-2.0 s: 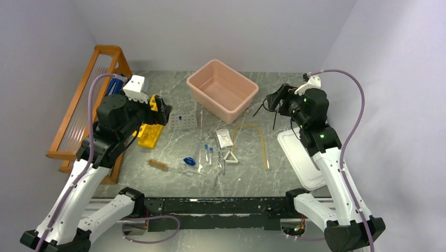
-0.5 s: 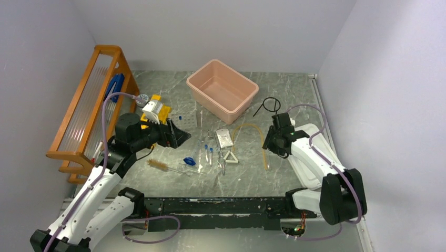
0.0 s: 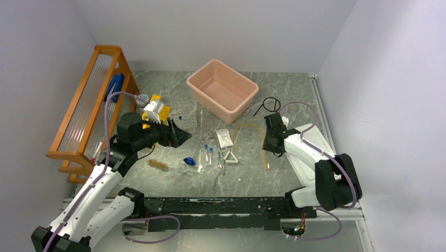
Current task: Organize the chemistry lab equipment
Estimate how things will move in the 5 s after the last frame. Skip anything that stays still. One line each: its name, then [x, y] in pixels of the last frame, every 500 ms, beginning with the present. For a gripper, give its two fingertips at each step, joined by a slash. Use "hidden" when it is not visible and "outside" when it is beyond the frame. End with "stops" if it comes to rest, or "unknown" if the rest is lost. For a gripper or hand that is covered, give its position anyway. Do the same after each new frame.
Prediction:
clear glass test tube: [268, 159] [266, 158] [256, 147] [230, 142] [219, 140] [217, 138] [215, 136] hidden hidden hidden hidden
robot's left gripper: [177, 131]/[190, 134] [178, 132]/[191, 135] [184, 134]/[195, 134] [211, 131]/[221, 129] [216, 126]/[222, 125] [218, 125]/[221, 125] [211, 118]/[212, 118] [162, 86]/[165, 86] [143, 81]/[145, 80] [146, 77]/[149, 76] [150, 80]/[153, 80]
robot's right gripper: [266, 148]/[271, 150] [265, 149]/[269, 150] [258, 143]/[261, 144] [230, 141]/[231, 140] [222, 141]/[223, 140] [221, 141]/[222, 140] [220, 138]/[226, 133] [226, 129]/[235, 125] [224, 131]/[233, 128] [223, 131]/[232, 129] [222, 133]/[231, 131]

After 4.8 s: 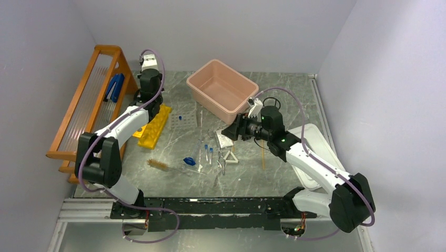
blue-capped tube: [211, 156] [211, 156] [211, 156] [211, 156] [211, 156] [211, 156] [211, 156] [211, 156] [211, 156] [211, 148] [211, 137]
robot's left gripper: [150, 80]/[153, 79] [150, 83]/[153, 83] [151, 87]/[153, 87] [150, 88]/[154, 87] [142, 79]/[160, 75] [151, 79]/[169, 77] [185, 138]/[195, 140] [187, 141]/[195, 141] [182, 136]/[190, 136] [181, 136]/[189, 136] [181, 139]/[194, 139]
robot's right gripper: [222, 132]/[231, 130] [221, 133]/[231, 131] [221, 133]/[230, 132] [222, 134]/[231, 132] [223, 134]/[233, 133] [231, 131]/[241, 131] [231, 142]/[240, 142] [214, 154]/[220, 153] [210, 153]/[215, 152] [210, 151]/[214, 151] [212, 143]/[214, 143]

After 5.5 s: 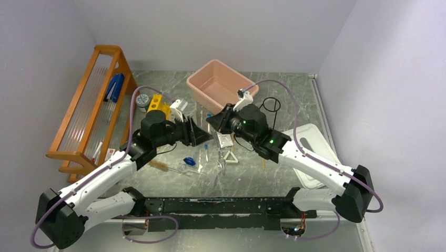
blue-capped tube: [210, 125] [210, 127] [210, 125] [209, 128] [209, 128] [205, 124] [195, 119] [186, 121] stops
robot's left gripper: [206, 134]/[212, 136] [210, 133]/[212, 134] [208, 130]/[209, 131] [206, 133]/[206, 134] [205, 135]/[206, 136] [189, 121]/[201, 128] [149, 99]/[167, 100] [152, 105]/[171, 106] stops
robot's right gripper: [208, 118]/[210, 119] [208, 120]/[210, 120] [210, 118]/[218, 119] [209, 120]/[215, 121] [208, 121]/[210, 122] [208, 117]/[210, 117] [192, 110]/[193, 109] [182, 119]/[184, 117] [181, 116]/[182, 114] [181, 117]/[182, 115] [182, 120]/[183, 117]

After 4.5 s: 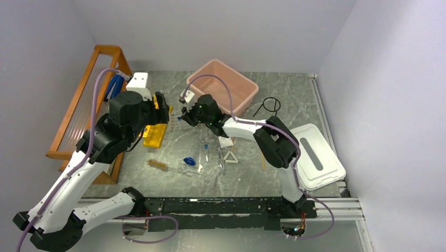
blue-capped tube: [206, 153] [206, 153] [206, 153] [206, 153] [206, 153] [205, 154] [200, 155] [200, 155] [199, 155] [200, 148] [200, 130]
robot's left gripper: [150, 106]/[169, 107] [150, 107]/[169, 108] [150, 107]/[169, 108] [154, 110]/[173, 111] [163, 129]/[179, 130] [166, 133]/[183, 133] [167, 134]/[183, 134] [167, 134]/[183, 134] [167, 134]/[183, 134] [165, 133]/[181, 133] [157, 132]/[174, 129]
robot's right gripper: [181, 117]/[182, 116] [182, 120]/[183, 117] [180, 122]/[186, 115] [188, 111]/[198, 106] [210, 133]/[219, 132] [206, 148]/[214, 146] [203, 149]/[211, 148] [195, 150]/[204, 149] [194, 151]/[202, 150] [199, 149]/[201, 149] [200, 133]/[201, 133]

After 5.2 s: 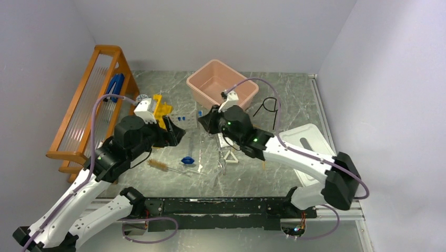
blue-capped tube: [201, 121] [196, 115] [196, 117] [197, 117] [199, 117] [202, 116] [204, 115] [200, 113] [195, 117] [190, 120] [189, 119]
robot's left gripper: [168, 131]/[185, 131] [192, 128]/[198, 130] [195, 126]/[203, 128] [201, 126]/[202, 126] [198, 126]/[199, 126] [198, 128]/[199, 129] [193, 125]/[201, 132] [165, 111]/[179, 114] [155, 111]/[169, 112] stops
robot's right gripper: [200, 119]/[201, 118] [194, 111]/[196, 110] [195, 114]/[196, 114] [196, 114]/[197, 114] [193, 108]/[202, 107] [198, 115]/[202, 114] [202, 113]/[204, 113] [200, 102]/[202, 101] [190, 113]/[191, 112] [188, 118]/[189, 117] [186, 116]/[187, 115]

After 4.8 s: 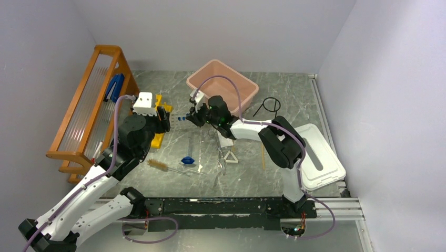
black wire tripod stand: [270, 109] [270, 109] [270, 109] [270, 109] [270, 109] [270, 109] [270, 109] [270, 109] [272, 106] [275, 85] [248, 64]
robot's left gripper: [155, 111]/[169, 112] [155, 111]/[169, 112] [154, 111]/[168, 112] [155, 111]/[169, 112] [169, 123]/[188, 125] [181, 144]/[195, 145] [182, 142]/[195, 143] [182, 140]/[195, 140] [182, 137]/[195, 138] [182, 127]/[196, 128] [176, 115]/[192, 115]
robot's right gripper: [187, 117]/[188, 116] [187, 118]/[188, 116] [187, 119]/[188, 117] [187, 123]/[194, 115] [200, 113]/[211, 109] [225, 137]/[237, 138] [266, 103]/[279, 110] [277, 108]/[284, 112] [280, 108]/[281, 108] [288, 83]/[288, 83] [249, 60]/[250, 61]

